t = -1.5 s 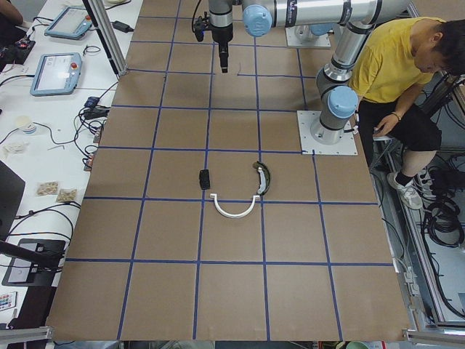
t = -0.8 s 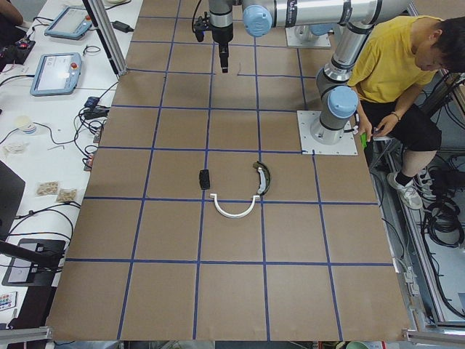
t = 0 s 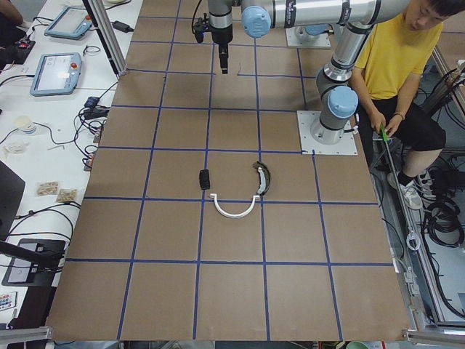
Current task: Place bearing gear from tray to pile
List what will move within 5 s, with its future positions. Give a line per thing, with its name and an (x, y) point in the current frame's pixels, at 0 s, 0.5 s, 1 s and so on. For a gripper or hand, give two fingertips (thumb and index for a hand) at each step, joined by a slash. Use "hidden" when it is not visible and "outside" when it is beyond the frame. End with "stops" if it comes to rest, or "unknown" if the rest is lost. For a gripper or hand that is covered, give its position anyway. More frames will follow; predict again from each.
green-handled reacher tool: (398, 185) (393, 184) (388, 182) (384, 179) (383, 173) (382, 169) (381, 165) (381, 161) (380, 156) (381, 160) (382, 164)
hand on the left: (384, 128)/(380, 133) (383, 127)/(379, 132) (383, 126)/(378, 132) (384, 124)/(378, 132) (386, 122)/(379, 132) (388, 120)/(381, 133) (389, 118)/(381, 133) stops

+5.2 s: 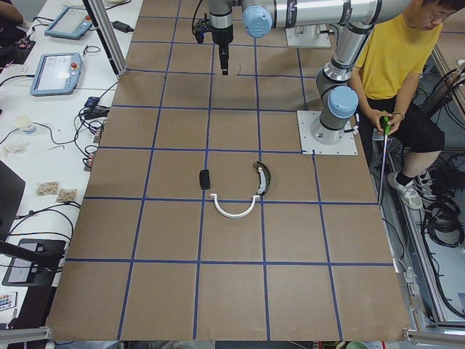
green-handled reacher tool: (383, 166) (404, 143) (425, 121) (446, 98) hidden hidden hidden hidden hidden hidden (460, 103)
hand on the left: (390, 116)/(382, 131) (399, 109)/(395, 121) (408, 102)/(408, 111) (417, 95)/(420, 101) outside outside outside outside outside outside (458, 100)/(460, 108)
hand on the right: (389, 122)/(388, 133) (390, 111)/(391, 120) (391, 99)/(393, 107) (392, 88)/(396, 94) (416, 50)/(418, 56) outside outside outside outside outside outside
robot's left gripper: (226, 75)/(225, 61) (225, 75)/(225, 61) (225, 74)/(225, 60) (224, 75)/(224, 61) (223, 76)/(223, 62) (219, 82)/(219, 68) (214, 85)/(214, 71) (213, 86)/(213, 72) (209, 80)/(211, 66) (206, 80)/(210, 67) (212, 84)/(217, 72)
robot's right gripper: outside outside outside (208, 17)/(208, 15) (216, 45)/(216, 42) (220, 75)/(222, 72) (220, 84)/(222, 80) (208, 68)/(214, 61) (204, 37)/(208, 29) (197, 7)/outside outside

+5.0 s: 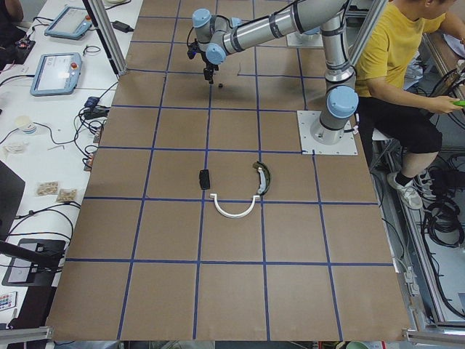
small black bearing gear: (220, 85) (220, 85) (220, 85) (220, 84) (219, 84) (218, 92) (216, 118) (214, 145) (217, 165) (226, 180) (227, 182)
robot's left gripper: (212, 83)/(217, 71) (217, 89)/(222, 77) (220, 90)/(224, 79) (221, 90)/(224, 82) (221, 88)/(223, 85) (215, 86)/(216, 82) (202, 104)/(203, 100) (206, 145)/(206, 140) (220, 169)/(220, 165) (227, 182)/(227, 177) (229, 185)/(229, 180)

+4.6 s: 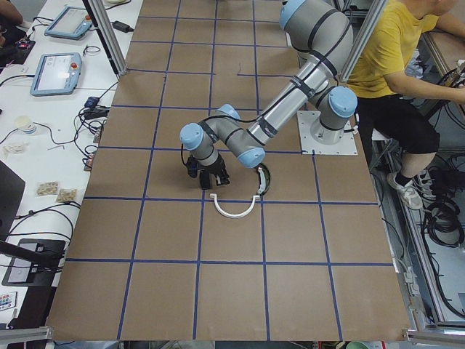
robot's left gripper: (228, 183)/(227, 178) (229, 185)/(229, 180) (230, 188)/(229, 177) (224, 187)/(223, 169) (209, 174)/(208, 156) (201, 155)/(201, 138) (195, 125)/(195, 109) (194, 111)/(195, 96) (195, 105)/(196, 90) (204, 86)/(207, 72) (217, 85)/(221, 72)
robot's right gripper: outside outside outside outside (208, 9)/(209, 7) (219, 45)/(221, 43) (225, 70)/(227, 68) (229, 83)/(232, 81) (214, 61)/(220, 55) (208, 16)/(212, 9) outside

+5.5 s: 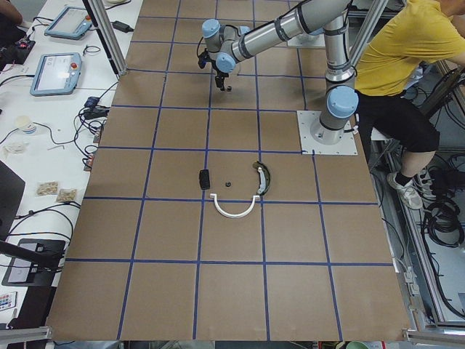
small black bearing gear: (229, 88) (229, 88) (228, 88) (221, 90) (214, 91) (215, 108) (220, 137) (225, 166) (227, 173) (228, 176) (228, 177)
green-handled reacher tool: hidden hidden hidden hidden hidden hidden hidden (454, 108) (434, 121) (409, 137) (392, 148)
hand on the left: outside outside outside outside outside outside outside (450, 101)/(445, 111) (436, 108)/(431, 117) (418, 117)/(413, 126) (406, 123)/(401, 131)
robot's left gripper: (224, 90)/(227, 78) (226, 93)/(229, 82) (227, 94)/(230, 85) (229, 92)/(230, 89) (220, 91)/(221, 87) (205, 116)/(205, 112) (217, 158)/(216, 153) (226, 172)/(226, 167) (229, 176)/(229, 172) (229, 178)/(228, 174) (230, 181)/(229, 174)

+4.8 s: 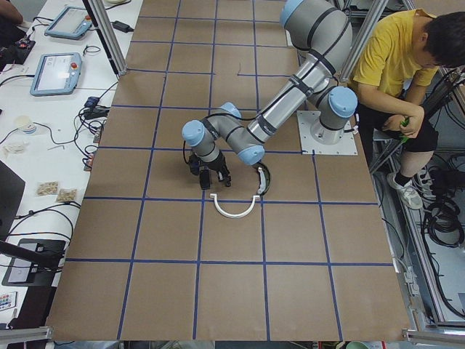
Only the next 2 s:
hand on the right: (386, 124)/(383, 129) (378, 130)/(375, 136) (373, 134)/(369, 141) stops
robot's left gripper: (229, 180)/(228, 175) (227, 182)/(225, 169) (203, 154)/(203, 137) (199, 100)/(200, 85) (211, 72)/(214, 58)

